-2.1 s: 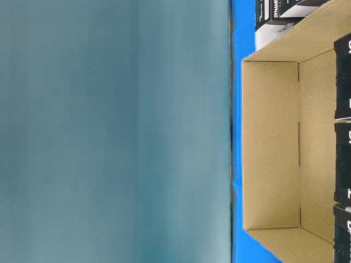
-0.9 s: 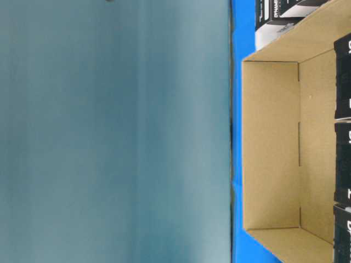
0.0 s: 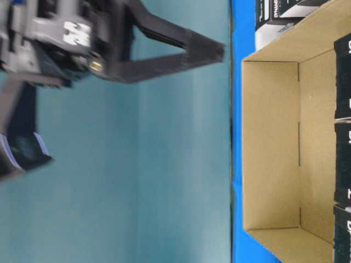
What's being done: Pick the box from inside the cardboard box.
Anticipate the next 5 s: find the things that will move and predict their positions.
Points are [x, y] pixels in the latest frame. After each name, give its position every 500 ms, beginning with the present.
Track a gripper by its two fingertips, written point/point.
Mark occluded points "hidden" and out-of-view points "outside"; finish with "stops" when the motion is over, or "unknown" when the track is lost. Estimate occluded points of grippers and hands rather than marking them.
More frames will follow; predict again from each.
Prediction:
black Dynamixel box: [344, 77] [344, 77] [344, 77] [344, 77] [342, 77] [338, 79] [331, 82] [320, 88] [315, 86] [312, 86] [312, 85]
gripper: [225, 48]/[223, 57] [252, 66]/[249, 77] [286, 71]/[282, 83] [326, 73]/[324, 84] [348, 77]/[347, 86] [340, 81]/[339, 90] [328, 86]/[325, 94] [303, 91]/[300, 98] [281, 90]/[277, 97] [216, 94]/[208, 101] [126, 62]/[119, 66]

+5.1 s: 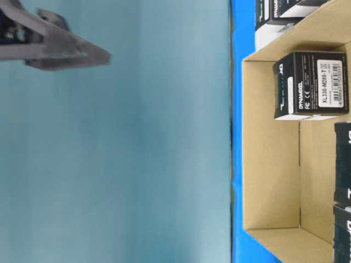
black Dynamixel box: [312, 85] [312, 85] [312, 85] [312, 85] [312, 85] [312, 85] [306, 87] [210, 84] hidden hidden hidden
gripper: [110, 56]/[104, 60] [81, 46]/[83, 55] [139, 49]/[139, 65] [242, 75]/[221, 89] [287, 82]/[259, 97] [329, 83]/[291, 98] [335, 87]/[299, 99] [227, 85]/[204, 94] outside outside outside

